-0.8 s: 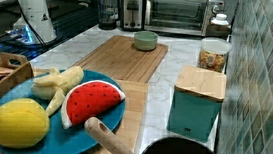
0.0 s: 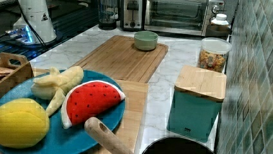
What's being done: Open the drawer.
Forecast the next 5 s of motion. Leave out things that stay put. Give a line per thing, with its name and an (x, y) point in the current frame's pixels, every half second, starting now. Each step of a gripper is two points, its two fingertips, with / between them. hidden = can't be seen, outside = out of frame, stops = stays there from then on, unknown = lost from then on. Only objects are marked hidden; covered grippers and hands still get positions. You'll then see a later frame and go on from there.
black robot gripper: outside outside outside outside (96, 37)/(106, 29) (91, 46)/(102, 38) (86, 56)/(97, 48) (84, 66)/(95, 57) (83, 76)/(95, 67) (84, 82)/(97, 73) (86, 85)/(99, 76)

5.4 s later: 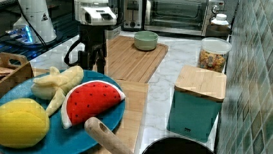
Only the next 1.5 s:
wooden drawer: hidden hidden (76, 97) (86, 80)
black robot gripper: (87, 88)/(101, 79) (92, 83)/(106, 74) (100, 73)/(114, 65) (111, 60)/(124, 53)

